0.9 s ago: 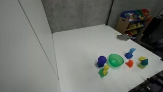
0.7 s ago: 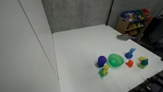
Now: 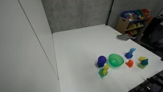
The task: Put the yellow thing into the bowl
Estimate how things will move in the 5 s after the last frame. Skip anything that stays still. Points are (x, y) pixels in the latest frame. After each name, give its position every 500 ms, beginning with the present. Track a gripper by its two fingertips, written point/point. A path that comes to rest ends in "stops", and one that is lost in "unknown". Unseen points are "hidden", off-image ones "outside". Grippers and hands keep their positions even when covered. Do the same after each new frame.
yellow toy figure: (105, 70) (105, 70) (105, 70) (105, 70) (105, 70) (105, 70) (105, 70) (105, 70) (105, 70) (106, 67) (111, 59)
gripper: outside/(159, 30) (145, 34)/(135, 38) (134, 49)/(125, 53) (126, 58)/(118, 62) (121, 63)/(114, 67) (116, 64)/(109, 68) (113, 65)/(105, 68) (112, 65)/(104, 67) (109, 67)/(103, 69) (107, 66)/(103, 67) (111, 58)/(107, 58)

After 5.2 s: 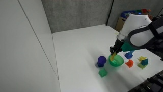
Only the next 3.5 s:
yellow toy figure: (113, 56) (120, 55) (115, 58) (110, 57) (117, 61) stops
green plastic bowl: (116, 60) (116, 60) (117, 59) (113, 57) (119, 60) stops
gripper: (115, 55)/(111, 55) (123, 53)/(119, 54) (125, 54)/(119, 55) (126, 47)/(117, 49) (132, 40)/(123, 43) (145, 34)/(135, 36) (161, 23)/(152, 25) outside

